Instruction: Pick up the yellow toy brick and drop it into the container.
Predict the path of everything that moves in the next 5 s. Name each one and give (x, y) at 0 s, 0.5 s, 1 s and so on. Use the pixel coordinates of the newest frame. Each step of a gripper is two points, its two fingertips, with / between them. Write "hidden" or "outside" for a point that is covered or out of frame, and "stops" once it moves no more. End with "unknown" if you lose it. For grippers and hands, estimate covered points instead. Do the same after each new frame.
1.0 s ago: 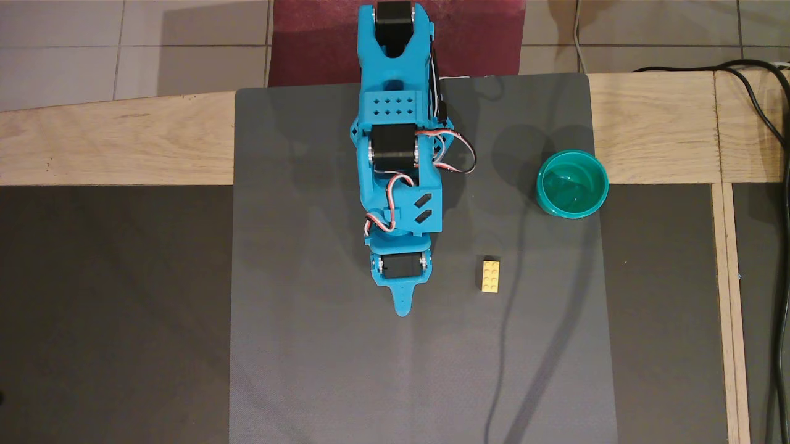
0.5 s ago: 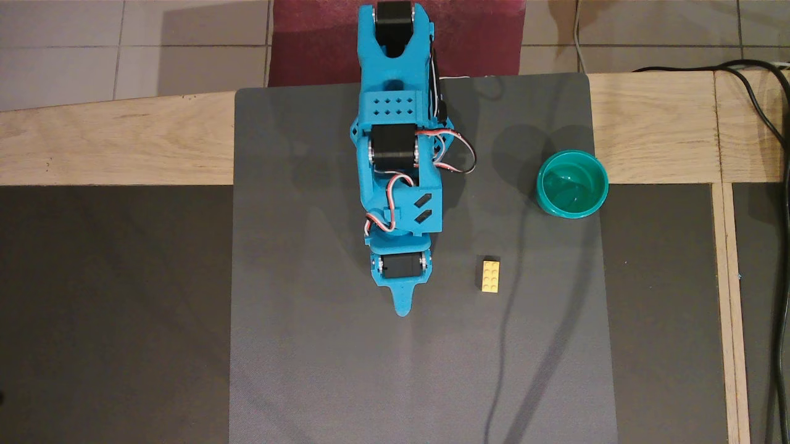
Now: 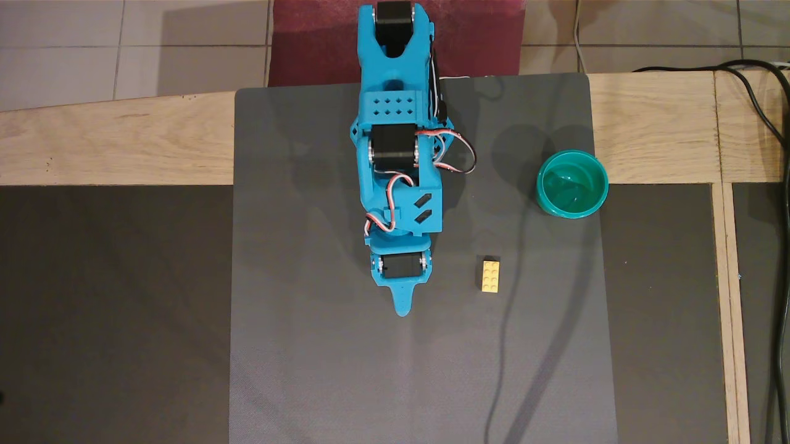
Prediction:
blue robot gripper: (402, 310)/(402, 314) (407, 308)/(408, 312) (411, 306)/(413, 310) (434, 294)/(438, 296) (461, 275)/(468, 275) (462, 266)/(476, 266) (464, 266)/(490, 266) (467, 266)/(507, 266) (471, 268)/(509, 268) (475, 270)/(505, 269) (474, 271)/(492, 270)

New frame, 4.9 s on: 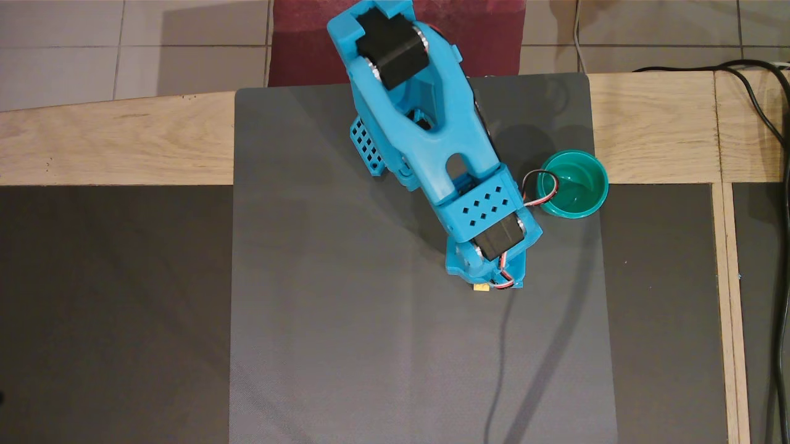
yellow toy brick: (481, 274) (489, 280) (523, 233) (558, 185) (578, 173) (568, 192) hidden (563, 194) stops
blue robot gripper: (473, 270)/(490, 269) (480, 275)/(499, 274) (513, 228)/(533, 225) (547, 180)/(568, 176) (569, 163)/(593, 158) (560, 185)/(592, 179) (508, 275)/(517, 280) (379, 279)/(379, 284) (385, 295)/(385, 300) (389, 303)/(389, 307) (389, 303)/(389, 307)

